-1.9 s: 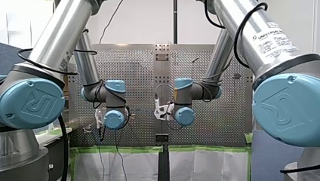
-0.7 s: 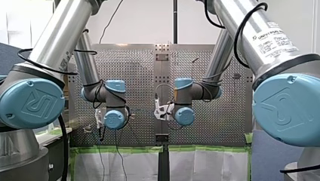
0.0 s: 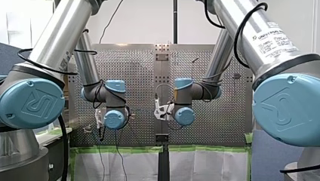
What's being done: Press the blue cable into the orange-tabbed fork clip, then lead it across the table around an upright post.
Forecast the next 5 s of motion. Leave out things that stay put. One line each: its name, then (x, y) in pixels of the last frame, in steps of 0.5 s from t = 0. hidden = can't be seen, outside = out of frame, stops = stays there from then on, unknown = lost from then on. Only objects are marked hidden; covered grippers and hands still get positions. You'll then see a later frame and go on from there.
robot's right gripper: (172, 107) (172, 107) (172, 107) (172, 107) (172, 107) (172, 107) (172, 107) (172, 107) (172, 107) (172, 115) (172, 117)

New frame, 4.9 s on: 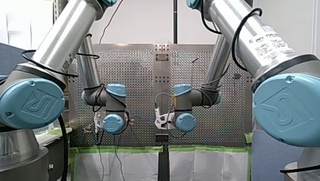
blue cable: (115, 148) (115, 147) (115, 147) (116, 142) (111, 142) (111, 144) (109, 148) (108, 150) (110, 152) (109, 152) (105, 151)
robot's left gripper: (125, 116) (125, 116) (125, 116) (125, 106) (117, 102) (119, 106) (116, 117) (117, 124) (120, 131) (120, 127) (112, 129)
robot's right gripper: (172, 117) (172, 117) (172, 117) (169, 104) (169, 96) (167, 104) (167, 112) (169, 121) (173, 131) (171, 130) (169, 127)

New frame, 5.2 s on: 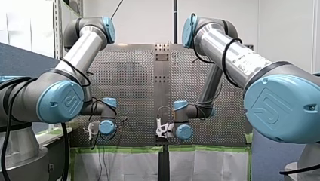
robot's left gripper: (113, 127) (114, 120) (113, 121) (114, 121) (114, 122) (115, 124) stops
robot's right gripper: (169, 127) (170, 128) (171, 129) (173, 132) (174, 133) (174, 133) (175, 133) (176, 133) (178, 134) (182, 134) (182, 133)

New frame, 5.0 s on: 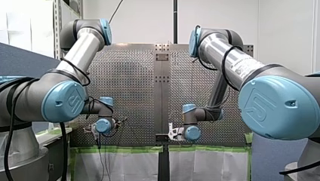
robot's left gripper: (116, 123) (115, 124) (112, 125) (112, 130) (112, 136) (113, 129) (118, 128) (116, 127) (119, 119) (119, 122) (118, 124)

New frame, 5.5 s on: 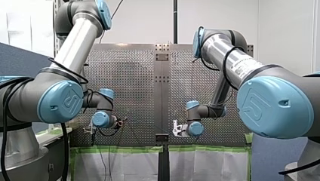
robot's left gripper: (119, 123) (118, 124) (124, 125) (132, 120) (137, 119) (134, 120) (134, 117) (135, 122) stops

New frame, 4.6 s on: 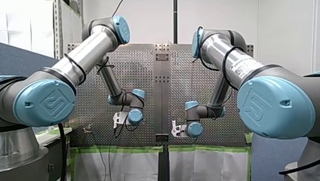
blue cable: (110, 149) (110, 149) (114, 142) (118, 135) (121, 129) (123, 123) (125, 118) (127, 113) (128, 108) (129, 105) (130, 104)
robot's left gripper: (134, 121) (134, 121) (135, 118) (142, 104) (145, 90) (146, 78) (146, 73) (146, 63) (148, 53) (152, 48) (158, 45)
robot's right gripper: (186, 131) (186, 131) (186, 130) (185, 118) (183, 103) (179, 87) (179, 68) (181, 51) (187, 35) (193, 35) (201, 36)

